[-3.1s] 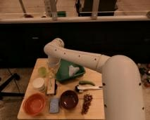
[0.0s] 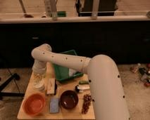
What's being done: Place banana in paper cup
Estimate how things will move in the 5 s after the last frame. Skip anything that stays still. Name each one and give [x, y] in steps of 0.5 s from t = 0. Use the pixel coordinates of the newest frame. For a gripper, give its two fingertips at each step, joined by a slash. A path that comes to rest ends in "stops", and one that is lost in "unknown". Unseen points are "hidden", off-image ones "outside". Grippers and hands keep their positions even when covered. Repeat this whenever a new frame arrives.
yellow banana: [37, 81] [37, 81] [37, 81] [37, 81] [36, 80] [33, 81] [30, 82] [33, 83] [34, 84] [33, 84] [33, 84]
robot's right gripper: [38, 80]/[36, 80] [38, 80]/[36, 80] [38, 80]/[36, 80] [37, 80]/[35, 80] [36, 80]/[34, 80] [34, 81]/[32, 81] [31, 83]/[29, 82] [32, 85]/[31, 84] [33, 86]/[32, 85] [32, 85]/[31, 84] [32, 85]/[30, 84]

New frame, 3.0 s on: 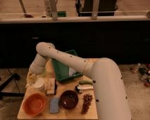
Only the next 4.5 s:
yellow banana: [30, 82] [33, 83] [34, 84] [33, 84] [33, 84] [33, 84] [33, 84] [33, 83] [34, 83] [34, 83]
robot's right gripper: [31, 83]/[29, 82] [32, 85]/[31, 84] [33, 86]/[32, 85] [32, 85]/[31, 84] [32, 85]/[30, 84] [32, 85]/[30, 84] [31, 85]/[30, 84] [32, 85]/[30, 84] [33, 85]/[31, 83] [36, 87]/[28, 80]

